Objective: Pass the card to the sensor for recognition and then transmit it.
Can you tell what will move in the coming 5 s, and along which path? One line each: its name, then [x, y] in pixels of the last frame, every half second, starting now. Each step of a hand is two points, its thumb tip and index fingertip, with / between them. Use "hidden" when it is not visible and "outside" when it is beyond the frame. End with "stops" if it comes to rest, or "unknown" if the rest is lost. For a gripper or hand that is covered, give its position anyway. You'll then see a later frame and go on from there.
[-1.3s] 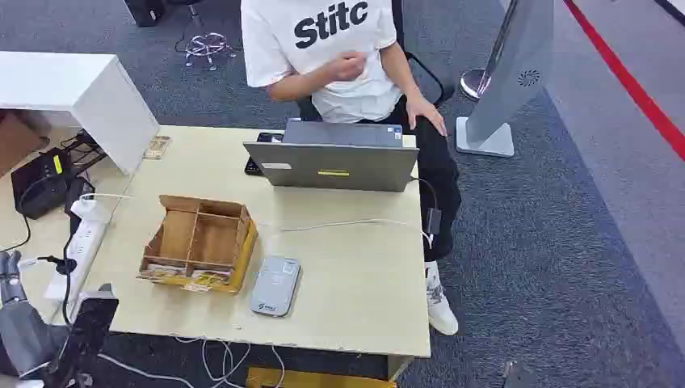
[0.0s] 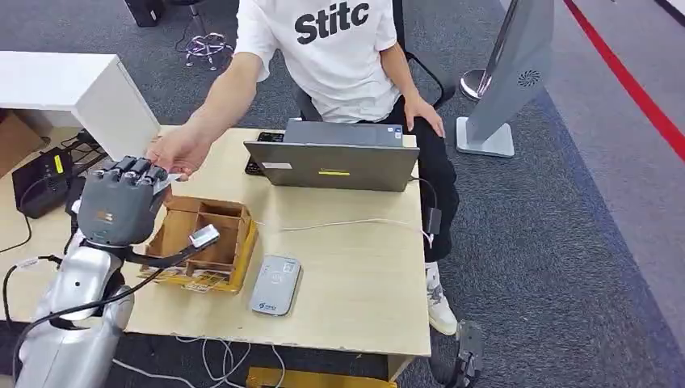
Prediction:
white ID card: [164, 183] [203, 224] [251, 260] [264, 282] [253, 261] [222, 210] [188, 190] [164, 177] [166, 167] [191, 168] [207, 169]
left robot hand: [164, 189]/[163, 175] [203, 228]/[205, 216] [250, 263]/[253, 251] [266, 285]/[270, 271] [252, 265]/[256, 252] [220, 216]/[222, 204] [187, 196]/[185, 183] [180, 201]/[170, 170] [201, 236]/[188, 181] [214, 281]/[211, 223] [210, 306]/[211, 244]
right robot hand: [437, 359]/[464, 325] [438, 363]/[465, 327] [437, 363]/[466, 328] [436, 362]/[466, 327] [436, 361]/[466, 326] [435, 361]/[465, 325] [433, 360]/[463, 325] [433, 361]/[463, 326] [437, 361]/[467, 328] [444, 360]/[475, 335] [447, 359]/[479, 339]
human hand on the left: [164, 174]/[151, 171] [152, 170]/[141, 183] [141, 186]/[135, 190] [142, 189]/[136, 193] [146, 179]/[139, 183] [167, 171]/[157, 174] [184, 180]/[172, 183] [165, 171]/[155, 175] [164, 164]/[157, 174] [182, 171]/[179, 180] [192, 175]/[193, 183]

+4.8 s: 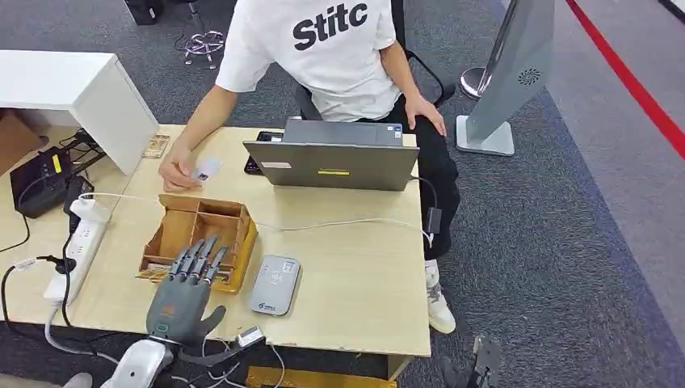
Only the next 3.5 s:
yellow patterned card: [209, 278] [208, 278] [206, 279] [204, 279] [200, 282] [180, 237] [150, 194] [142, 161]
yellow patterned card: hidden [197, 285] [197, 285] [197, 285] hidden hidden [269, 354] [269, 354]
left robot hand: [222, 309]/[225, 249] [198, 304]/[195, 241] [196, 302]/[190, 245] [197, 293]/[190, 257] [187, 286]/[184, 273] [168, 240]/[171, 225] [135, 198]/[139, 183] [139, 196]/[118, 152]
human hand on the left: [193, 175]/[193, 183] [190, 175]/[192, 184] [190, 176]/[192, 184] [191, 177]/[192, 185] [192, 178]/[193, 185] [190, 178]/[193, 185] [171, 178]/[141, 189] [144, 154]/[132, 158]

